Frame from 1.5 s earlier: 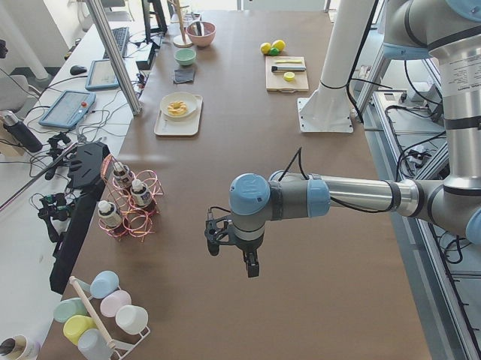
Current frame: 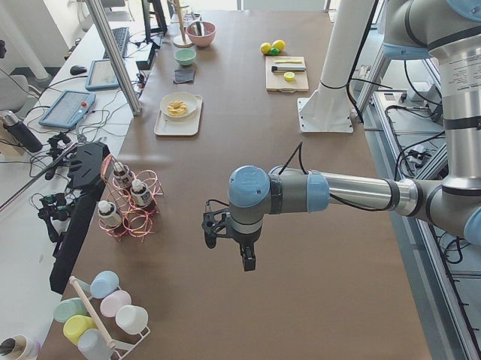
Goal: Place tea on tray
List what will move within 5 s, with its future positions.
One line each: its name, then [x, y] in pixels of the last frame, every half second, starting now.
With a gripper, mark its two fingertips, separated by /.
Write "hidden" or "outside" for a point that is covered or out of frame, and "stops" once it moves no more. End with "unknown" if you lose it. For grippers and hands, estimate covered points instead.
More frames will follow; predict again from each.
tea bottle with white cap: [144, 197] [144, 197] [144, 197] [144, 197] [144, 197] [144, 197] [144, 197] [143, 197] [142, 193] [154, 163] [167, 133]
robot's left gripper: [246, 266]/[242, 237] [230, 258]/[232, 228] [219, 251]/[225, 222] [182, 215]/[193, 191] [159, 197]/[171, 177] [137, 189]/[149, 171] [133, 190]/[142, 171] [134, 193]/[141, 180] [132, 186]/[135, 179] [121, 161]/[125, 153] [147, 118]/[152, 110]
robot's right gripper: [249, 0]/outside outside outside [236, 6]/outside [229, 18]/[225, 13] [226, 24]/[220, 20] [224, 27]/[219, 24] stops

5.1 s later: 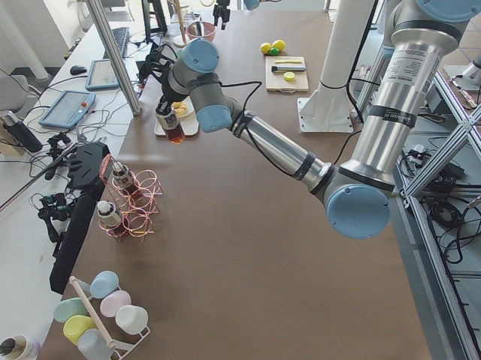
tea bottle with white cap: [171, 124] [189, 116] [206, 107] [222, 101] [233, 101] [236, 102] stops
robot's left gripper: [159, 110]/[164, 103] [184, 98]/[189, 93] [203, 88]/[207, 84] [218, 86]/[222, 83] [229, 87]/[233, 84] [234, 88]/[237, 84] [234, 89]/[237, 85] [233, 87]/[239, 81] [219, 90]/[228, 76] [209, 152]/[216, 134] [207, 247]/[214, 222]
robot's right gripper: [222, 32]/[216, 28] [226, 36]/[217, 33] [229, 44]/[219, 40] [230, 51]/[220, 46] [231, 54]/[222, 50] [234, 58]/[223, 53] [234, 59]/[224, 54] [235, 60]/[225, 55] [237, 65]/[227, 60] [244, 74]/[232, 69] [250, 81]/[238, 75]

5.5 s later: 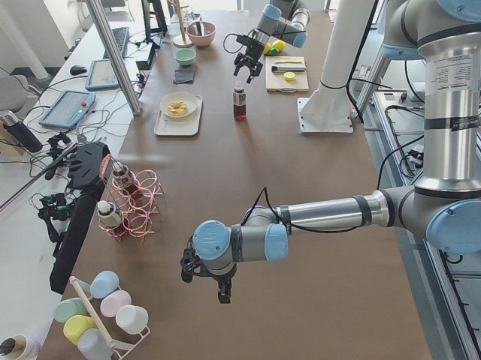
tea bottle with white cap: [239, 103] [239, 103] [238, 103] [236, 101] [235, 100] [219, 100] [199, 101] [185, 103] [180, 108] [178, 111] [179, 112]
robot's left gripper: [228, 295]/[228, 266] [229, 298]/[229, 268] [229, 298]/[229, 268] [227, 296]/[228, 267] [228, 297]/[229, 268] [231, 299]/[231, 269] [239, 305]/[238, 275] [243, 308]/[241, 279] stops
robot's right gripper: [247, 85]/[235, 78] [242, 87]/[231, 79] [243, 90]/[233, 82] [242, 91]/[234, 85] [237, 88]/[233, 85] [222, 76]/[219, 72] [197, 78]/[195, 74] [177, 93]/[176, 88] [172, 98]/[171, 93] [173, 99]/[172, 95] [175, 101]/[173, 96]

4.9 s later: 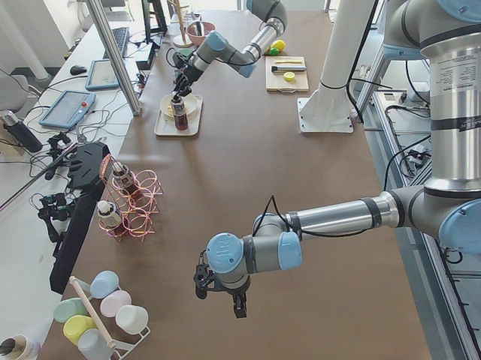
robot's right gripper: [175, 100]/[173, 96] [175, 101]/[173, 95] [174, 93]/[170, 83] [180, 64]/[178, 58] [199, 33]/[201, 28] [224, 18]/[224, 10] [247, 9]/[244, 0] [254, 9]/[253, 1] stops

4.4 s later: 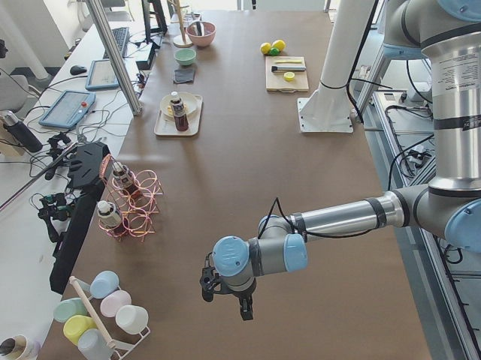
robot's left gripper: [249, 312]/[247, 282] [248, 310]/[246, 280] [248, 282]/[245, 254] [252, 281]/[248, 253] stops

